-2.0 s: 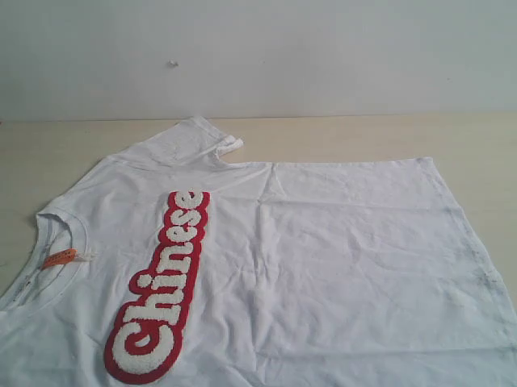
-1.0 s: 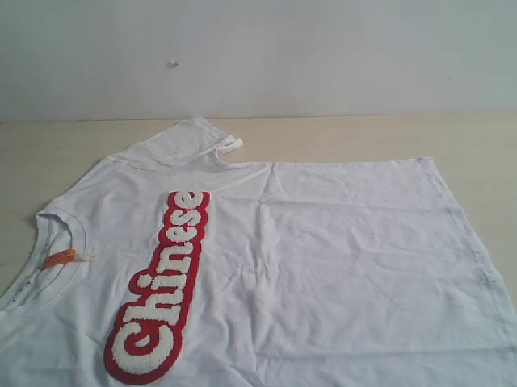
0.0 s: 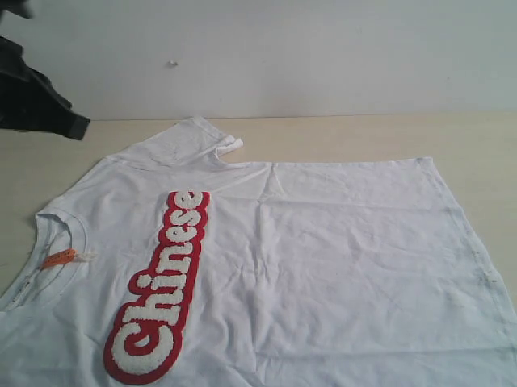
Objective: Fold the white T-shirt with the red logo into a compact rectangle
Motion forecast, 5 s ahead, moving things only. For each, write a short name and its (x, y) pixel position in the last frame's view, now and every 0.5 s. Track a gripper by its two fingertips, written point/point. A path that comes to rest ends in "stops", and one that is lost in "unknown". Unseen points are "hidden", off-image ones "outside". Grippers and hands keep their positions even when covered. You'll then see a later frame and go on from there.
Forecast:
robot's left gripper: (71, 117)/(72, 118) (80, 229)/(80, 230) (37, 211)/(26, 267) (39, 186)/(34, 251) (54, 198)/(35, 265) (60, 220)/(19, 284) (41, 231)/(4, 291) (45, 240)/(10, 300) (54, 233)/(23, 293) (55, 234)/(24, 295) (53, 244)/(22, 304)
robot's right gripper: outside (472, 190)/(476, 188) (453, 248)/(468, 222) (453, 249)/(467, 217) (448, 248)/(464, 217) (462, 254)/(474, 219) (479, 255)/(484, 212) (496, 264)/(491, 217) (509, 276)/(495, 227) (493, 294)/(480, 248) (482, 280)/(472, 236)

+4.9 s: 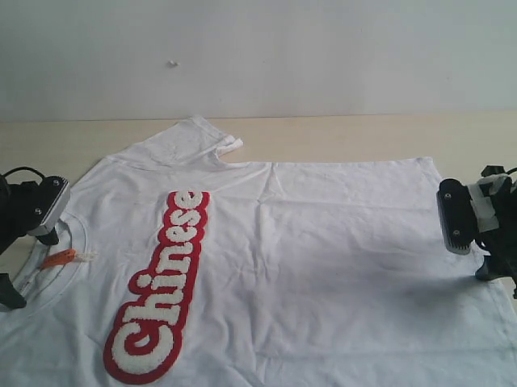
robot's left gripper: (54, 244)/(23, 305) (54, 244)/(21, 304) (55, 243)/(22, 304) (57, 243)/(24, 303) (58, 247)/(22, 307) (60, 247)/(21, 308) (53, 245)/(28, 305) (54, 242)/(33, 299) stops
robot's right gripper: (481, 278)/(472, 233) (490, 286)/(478, 241) (497, 272)/(488, 226) (490, 295)/(479, 252) (490, 303)/(478, 264) (491, 306)/(479, 269) stops

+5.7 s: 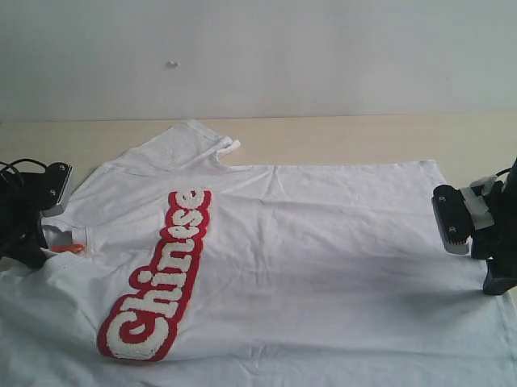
white T-shirt with red logo: (258, 273) (256, 270) (250, 266) (223, 217) (226, 133) (219, 112) (220, 168) (209, 225) (190, 210) stops
robot's left gripper: (41, 269)/(39, 275) (37, 270)/(35, 276) (25, 261)/(23, 267) outside outside outside outside outside (3, 108)/(19, 141) outside/(18, 124) (30, 202)/(30, 203)
robot's right gripper: (493, 306)/(481, 269) (489, 285)/(488, 282) (477, 242)/(477, 240) (508, 141)/(509, 139) outside outside outside (446, 151)/(447, 149) (404, 123)/(421, 108) (424, 120)/(425, 120) (399, 167)/(399, 167)

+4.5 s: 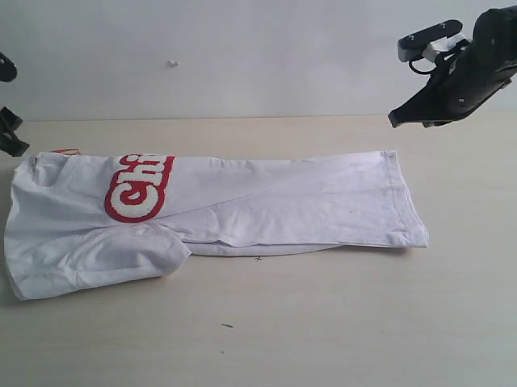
white T-shirt with red logo: (192, 213) (192, 213) (192, 212) (193, 210) (194, 202) (196, 202) (202, 202) (204, 202) (204, 202) (204, 202) (198, 218)
robot's left gripper: outside/(18, 124) (30, 202)/(30, 203) (81, 221)/(81, 221) (86, 200)/(86, 200) (80, 176)/(80, 176) (85, 160)/(92, 162) (117, 231)/(133, 249) (134, 251)/(148, 278) (127, 262)/(132, 275) (126, 239)/(143, 282) (109, 278)/(109, 281)
robot's right gripper: (424, 120)/(425, 120) (399, 167)/(399, 167) (397, 197)/(398, 196) (393, 201)/(393, 201) (393, 201)/(393, 201) (400, 199)/(400, 199) (409, 190)/(409, 190) (410, 194)/(410, 194) (411, 198)/(411, 198) (412, 202)/(412, 202) (410, 205)/(411, 205)

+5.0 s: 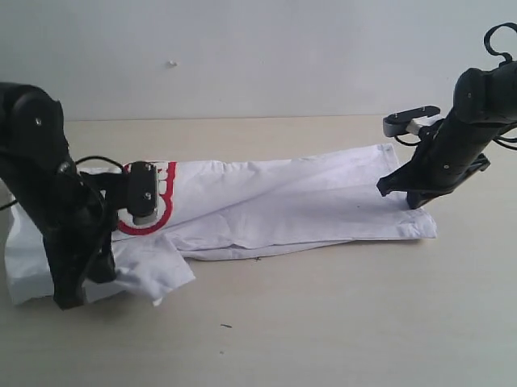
white T-shirt with red logo: (198, 218) (210, 207) stops
robot's left gripper: (109, 278)/(109, 281) (121, 154)/(124, 171) (111, 174)/(127, 203) (143, 222)/(160, 253) (134, 224)/(151, 260) (125, 198)/(139, 237) (133, 189)/(149, 227) (137, 210)/(147, 233) (140, 163)/(142, 187) (119, 122)/(137, 154) (110, 185)/(139, 213)

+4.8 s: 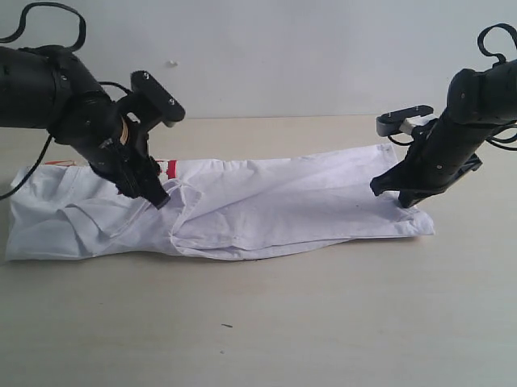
robot's left gripper: (127, 165)/(149, 188) (125, 200)/(152, 228) (113, 196)/(132, 219) (120, 198)/(128, 209) (131, 183)/(132, 186) (144, 145)/(144, 168) (115, 117)/(121, 149) (95, 127)/(103, 134) (120, 174)/(121, 174) (100, 216)/(100, 216) (78, 251)/(79, 251)

